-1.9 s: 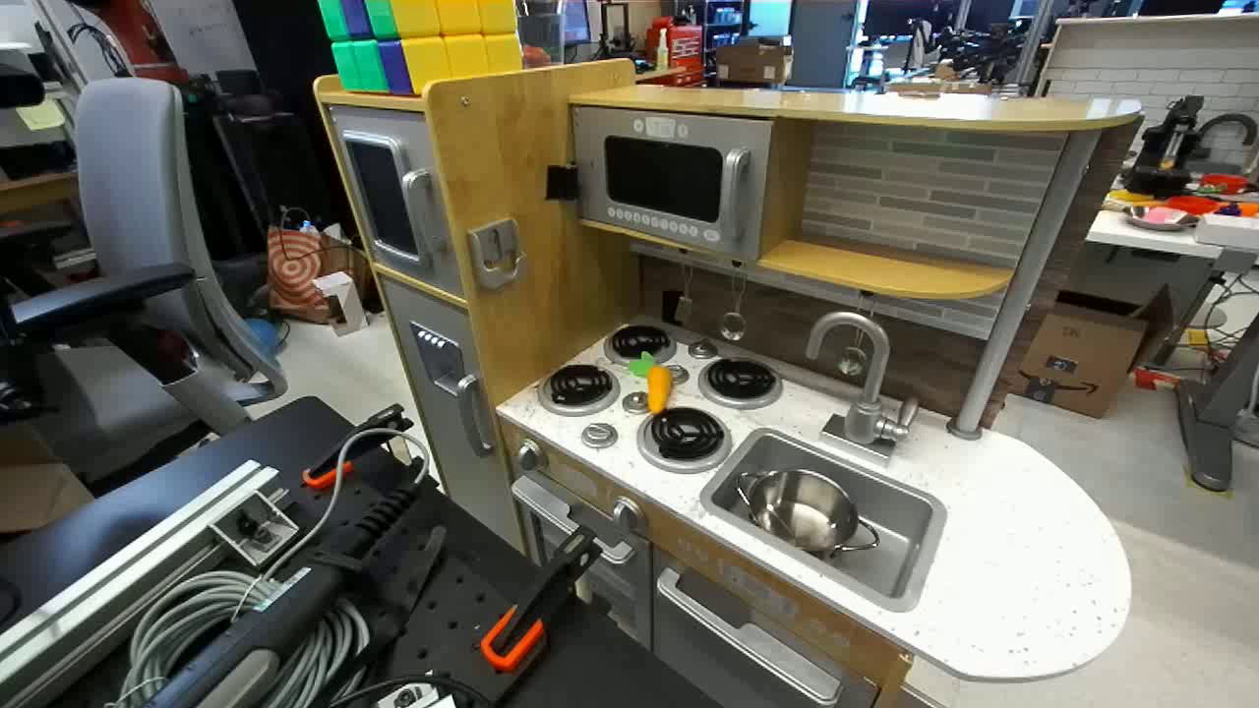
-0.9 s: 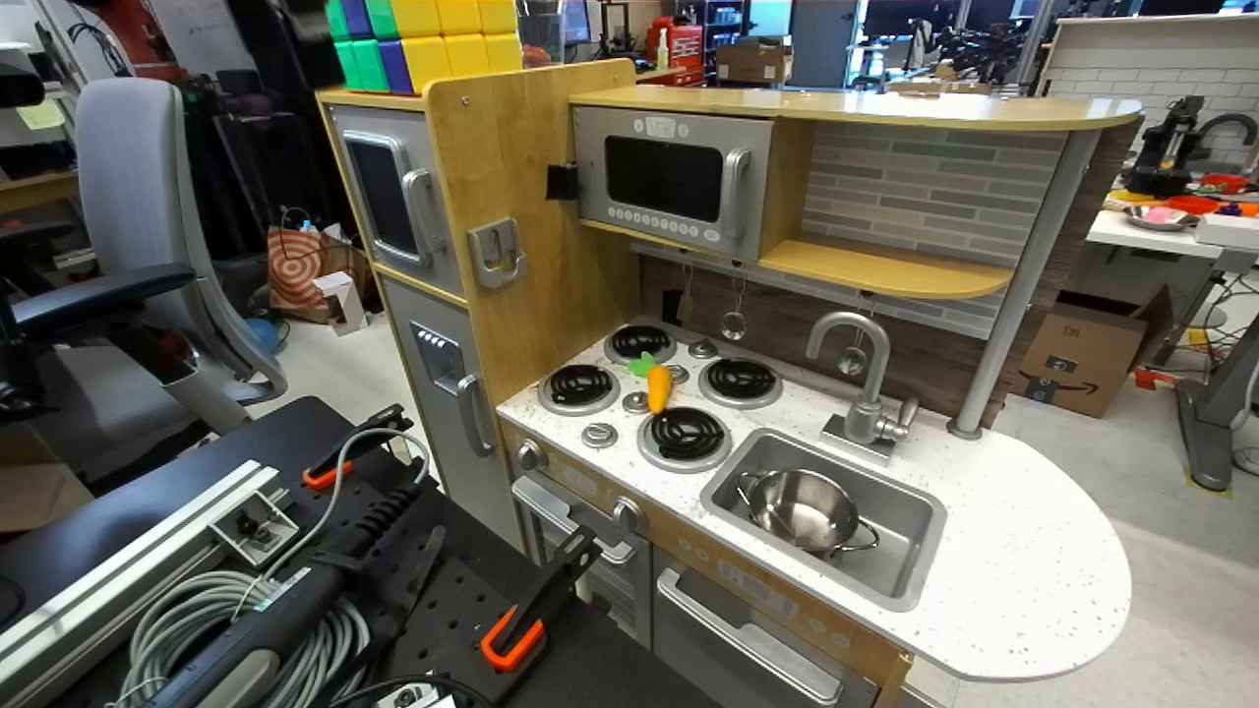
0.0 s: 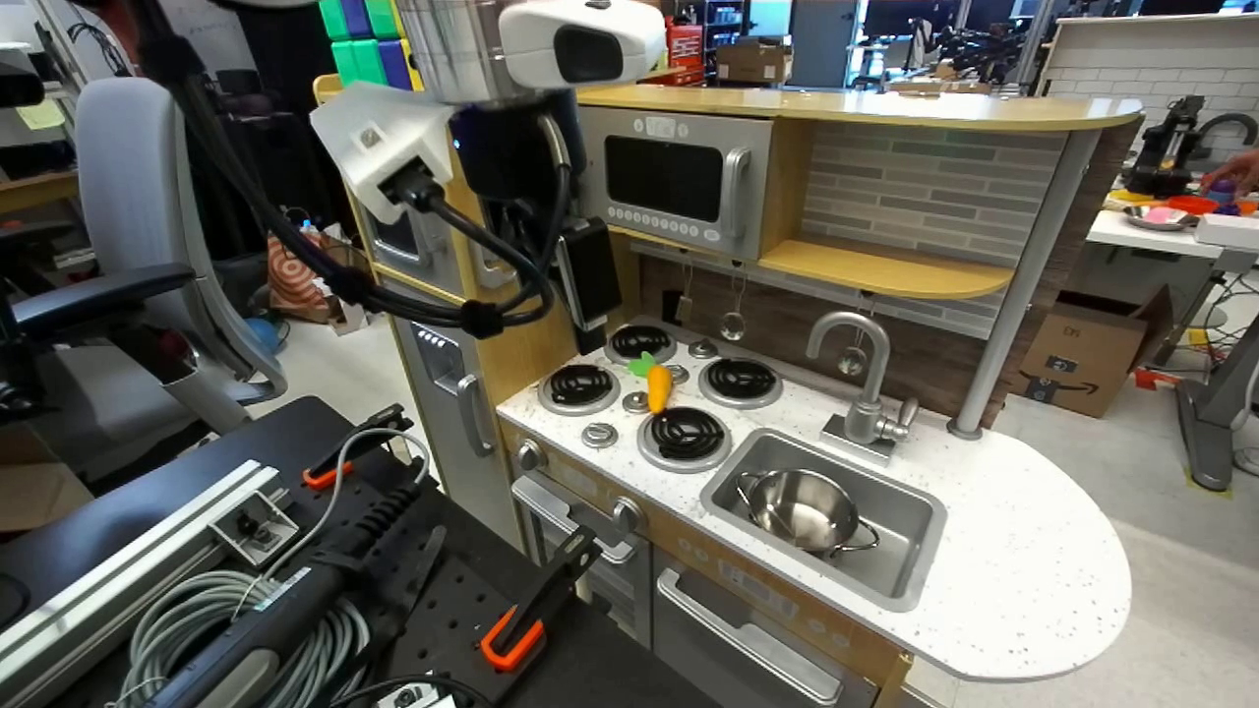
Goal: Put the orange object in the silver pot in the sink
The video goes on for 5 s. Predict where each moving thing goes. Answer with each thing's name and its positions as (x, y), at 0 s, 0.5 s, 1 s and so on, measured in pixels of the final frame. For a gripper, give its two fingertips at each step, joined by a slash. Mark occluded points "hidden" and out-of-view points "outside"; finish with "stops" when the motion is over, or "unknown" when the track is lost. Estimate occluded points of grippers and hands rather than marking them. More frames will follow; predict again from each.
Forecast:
gripper: (591, 346)/(538, 296) (601, 323)/(519, 286) (589, 304)/(487, 280) (589, 317)/(489, 293) (638, 347)/(553, 322) (683, 381)/(612, 354) (689, 393)/(621, 367) (685, 399)/(619, 372) (688, 391)/(627, 372) (696, 397)/(641, 382) (708, 391)/(657, 378)

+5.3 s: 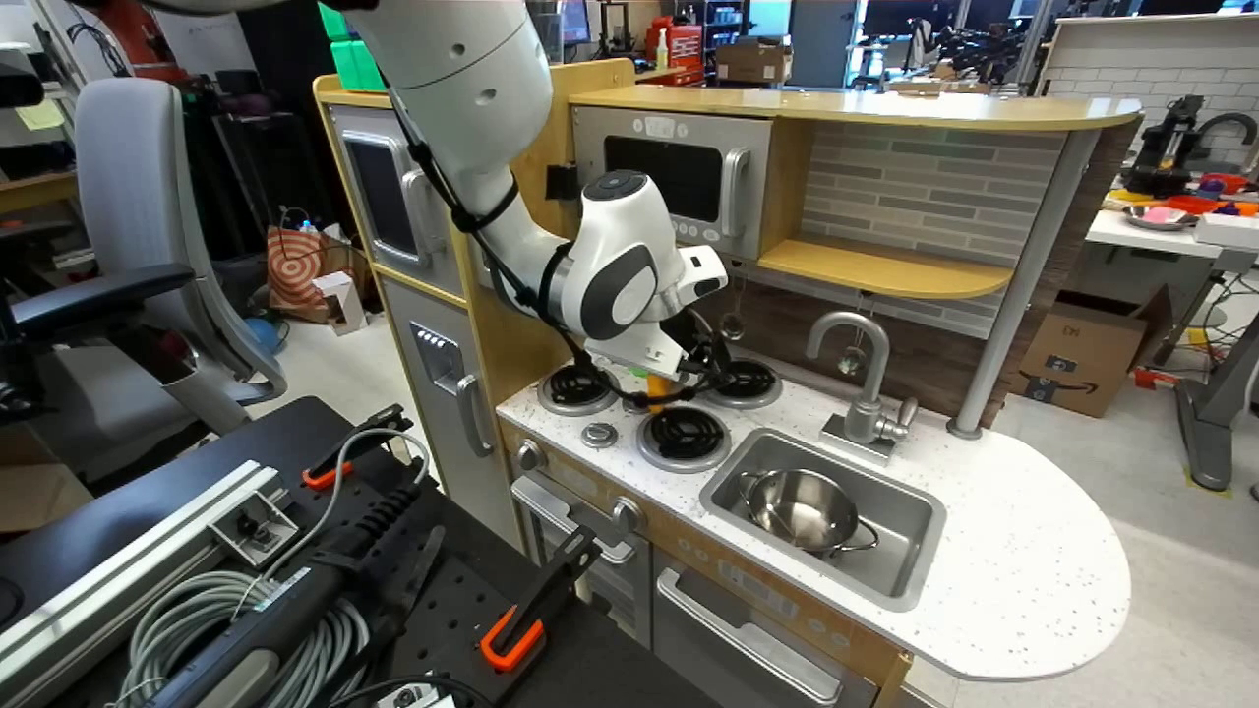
orange toy carrot: (655, 384) (655, 384) (654, 386) (653, 386) (663, 392) (706, 417) (767, 458) (819, 496) (835, 492) (834, 501) (824, 515)
gripper: (712, 378)/(664, 363) (683, 355)/(638, 338) (670, 385)/(627, 365) (663, 400)/(639, 388) (669, 402)/(664, 399) (706, 433)/(702, 431) (772, 468)/(767, 464) (831, 525)/(826, 520) (841, 495)/(836, 490) (851, 487)/(820, 459) (830, 426)/(781, 379)

